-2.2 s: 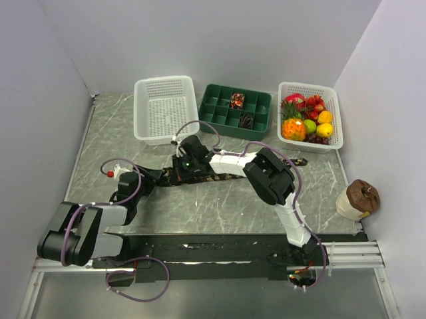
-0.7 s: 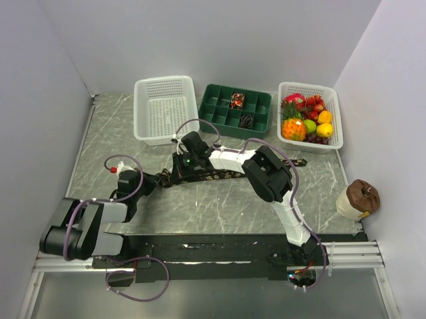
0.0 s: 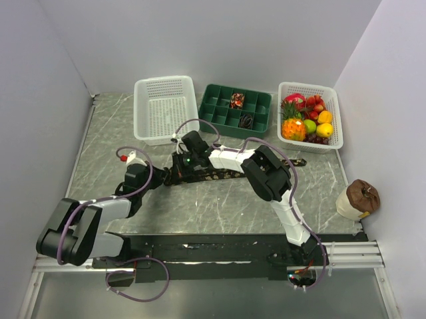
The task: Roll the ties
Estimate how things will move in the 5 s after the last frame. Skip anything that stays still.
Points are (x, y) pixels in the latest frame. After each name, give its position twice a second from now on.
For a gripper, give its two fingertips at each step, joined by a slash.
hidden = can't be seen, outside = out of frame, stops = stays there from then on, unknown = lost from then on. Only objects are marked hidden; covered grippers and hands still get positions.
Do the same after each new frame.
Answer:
dark floral tie: (224, 173) (232, 173) (239, 172) (241, 171) (242, 171) (245, 171) (250, 171) (252, 171) (253, 171) (251, 171) (249, 171)
robot's left gripper: (167, 172)/(167, 172) (176, 170)/(176, 170) (182, 168)/(182, 168) (185, 170)/(185, 170) (187, 171)/(187, 171) (192, 170)/(192, 170) (202, 171)/(202, 171) (204, 171)/(204, 171) (205, 171)/(205, 171) (203, 170)/(204, 170) (199, 171)/(200, 171)
robot's right gripper: (170, 180)/(170, 180) (176, 180)/(176, 180) (181, 179)/(181, 179) (187, 181)/(187, 181) (192, 176)/(192, 176) (200, 171)/(200, 171) (207, 169)/(207, 169) (207, 171)/(207, 171) (212, 171)/(212, 171) (205, 174)/(205, 174) (196, 175)/(196, 175)

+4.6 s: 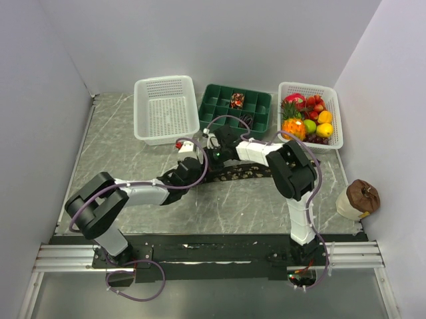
robot's left gripper: (202, 169)/(203, 169) (198, 172)/(199, 172) (198, 171)/(199, 171) (202, 171)/(202, 171) (208, 174)/(209, 173) (209, 174)/(211, 174) (209, 175)/(212, 174) (205, 175)/(215, 174) (191, 168)/(208, 165) (178, 184)/(192, 176) (192, 179)/(199, 173)
robot's right gripper: (201, 176)/(201, 176) (194, 175)/(194, 175) (194, 174)/(194, 174) (203, 170)/(203, 170) (199, 160)/(199, 160) (202, 169)/(202, 169) (204, 171)/(204, 171) stops

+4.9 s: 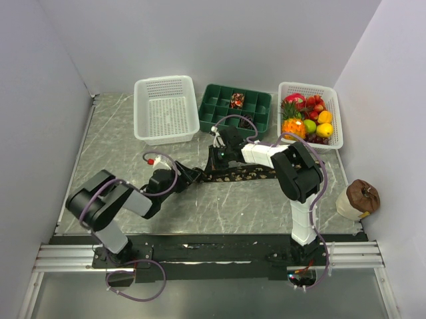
dark floral tie: (249, 173) (246, 173) (237, 174) (234, 177) (238, 179) (244, 179) (250, 178) (255, 177) (257, 177) (258, 178) (264, 177)
robot's left gripper: (191, 179)/(199, 172) (196, 175)/(196, 175) (186, 173)/(186, 173) (181, 173)/(182, 173) (187, 176)/(188, 177) (195, 180)/(196, 180) (202, 184)/(203, 185) (209, 184)/(210, 185) (212, 186)/(213, 186) (214, 183)/(216, 184) (223, 186)/(224, 186)
robot's right gripper: (206, 173)/(206, 173) (204, 173)/(204, 173) (188, 174)/(188, 174) (182, 176)/(182, 176) (187, 181)/(187, 181) (193, 183)/(193, 183) (198, 187)/(198, 187) (206, 187)/(206, 187) (214, 189)/(214, 189) (219, 182)/(220, 182) (227, 181)/(227, 181)

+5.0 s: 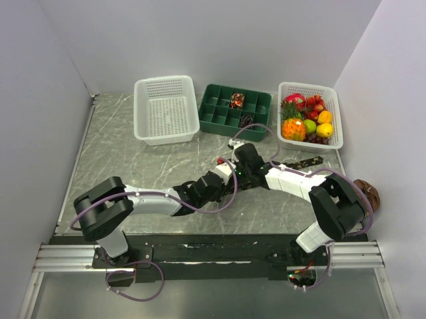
robot's left gripper: (223, 186)/(224, 186) (226, 187)/(227, 188) (229, 187)/(230, 188) (230, 186)/(237, 192) (233, 188)/(240, 194) (233, 188)/(241, 194) (228, 176)/(239, 183) (203, 181)/(215, 180) (218, 191)/(227, 185) (223, 187)/(229, 183) (224, 183)/(224, 183)

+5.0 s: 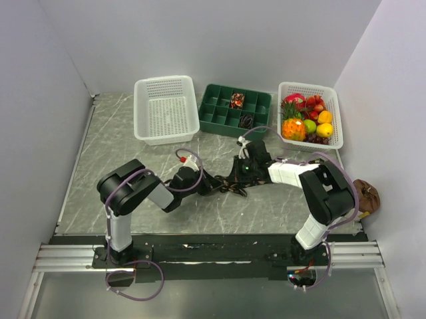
dark floral tie: (258, 179) (233, 175) (231, 175) (233, 174) (232, 172) (235, 169) (236, 164) (238, 162) (242, 160) (247, 158) (249, 158)
robot's left gripper: (222, 183)/(222, 183) (196, 175)/(196, 175) (192, 171)/(192, 171) (193, 170)/(193, 170) (194, 168)/(194, 168) (200, 164)/(200, 164) (207, 161)/(210, 162) (210, 158)/(216, 160) (215, 157)/(221, 158) (221, 154)/(226, 156) (224, 159)/(224, 159)
robot's right gripper: (228, 180)/(228, 180) (201, 173)/(201, 173) (198, 172)/(198, 172) (202, 171)/(202, 171) (201, 171)/(201, 171) (203, 167)/(203, 167) (204, 164)/(204, 164) (207, 162)/(207, 162) (211, 160)/(211, 160) (219, 157)/(219, 157) (225, 162)/(225, 162)

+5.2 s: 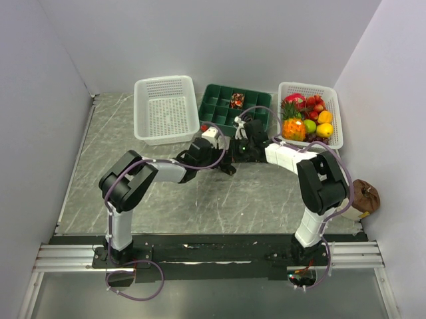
dark floral tie: (250, 158) (249, 158) (243, 161) (236, 166) (232, 168) (232, 167) (235, 166) (238, 165) (241, 165) stops
robot's left gripper: (221, 159)/(221, 159) (217, 158)/(217, 158) (209, 160)/(210, 160) (200, 166)/(201, 166) (201, 165)/(202, 166) (205, 163)/(205, 163) (203, 163)/(203, 163) (206, 160)/(207, 160) (214, 164)/(214, 164) (214, 165)/(221, 168) (214, 165)/(222, 168)
robot's right gripper: (225, 161)/(225, 161) (232, 158)/(232, 158) (228, 157)/(228, 157) (214, 167)/(214, 167) (209, 169)/(209, 169) (205, 169)/(205, 169) (211, 164)/(212, 164) (221, 164)/(221, 164) (222, 165)/(222, 165) (223, 156)/(223, 156) (213, 159)/(213, 159)

